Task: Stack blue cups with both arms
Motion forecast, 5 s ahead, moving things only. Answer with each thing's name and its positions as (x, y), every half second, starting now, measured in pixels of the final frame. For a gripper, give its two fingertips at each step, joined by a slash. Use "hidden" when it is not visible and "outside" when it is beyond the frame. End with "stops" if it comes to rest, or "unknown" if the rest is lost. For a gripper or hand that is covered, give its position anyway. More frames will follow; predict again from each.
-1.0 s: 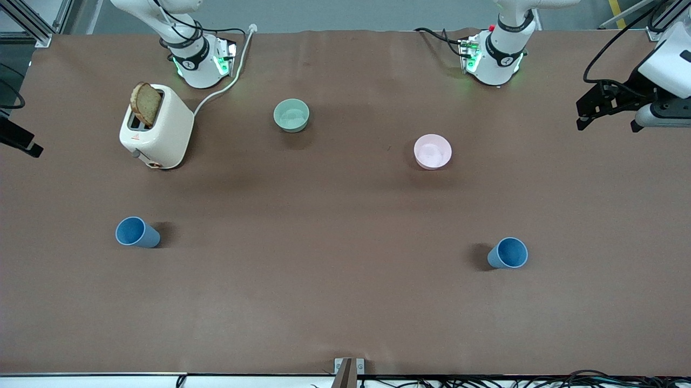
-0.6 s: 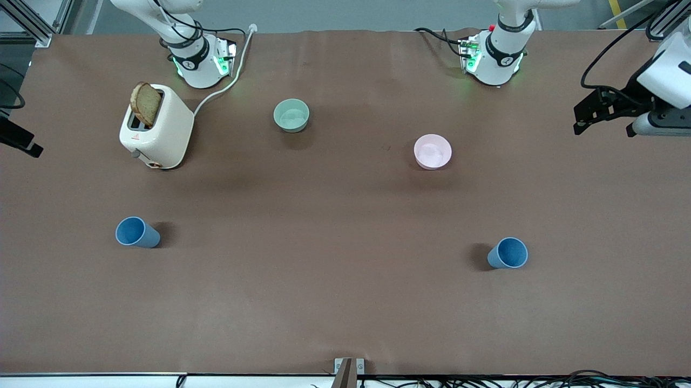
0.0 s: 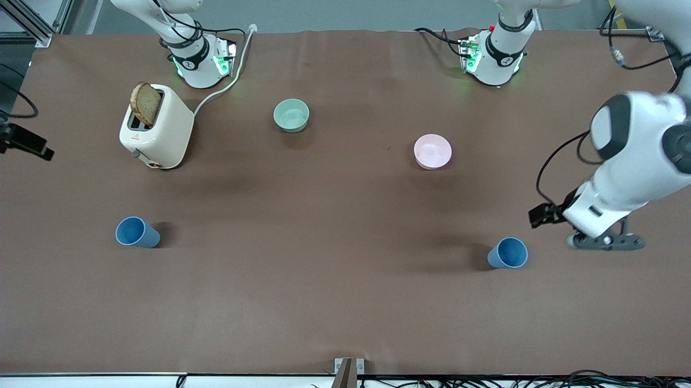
blue cup: (507, 254) (507, 254) (505, 252) (472, 251) (372, 223) (346, 214) stops
blue cup: (137, 233) (137, 233) (137, 233) (137, 233) (135, 235) (137, 243) (194, 237) (278, 217) (310, 210) (343, 204) (345, 206)
robot's left gripper: (533, 227)/(570, 227) (509, 251)/(538, 252) (519, 252)/(524, 252) (495, 254)/(497, 254) (377, 218)/(379, 218) (354, 211)/(360, 210) (358, 223)/(387, 219) (492, 198)/(535, 193) (564, 156)/(610, 155) (559, 137)/(605, 137) (563, 133)/(610, 134)
robot's right gripper: (10, 153)/(52, 159) (74, 226)/(109, 228) (89, 238)/(120, 240) (104, 236)/(132, 237) (123, 237)/(126, 238) (116, 243)/(117, 243) (182, 241)/(183, 242) (292, 204)/(293, 205) (332, 202)/(333, 202) stops

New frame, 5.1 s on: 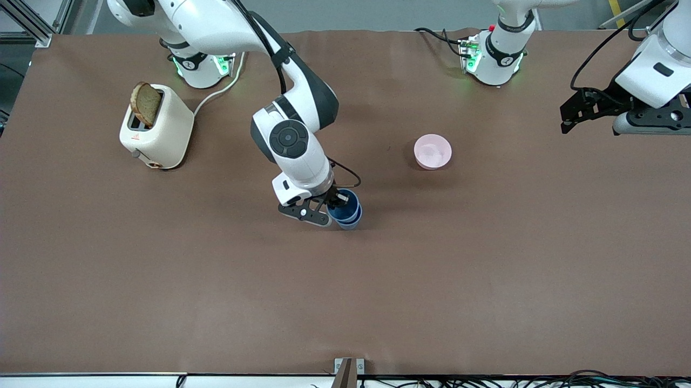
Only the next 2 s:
robot's right gripper: (332, 206)/(333, 206) (327, 205)/(336, 208) (294, 213)/(325, 222) (142, 189)/(179, 203) outside/(40, 166)

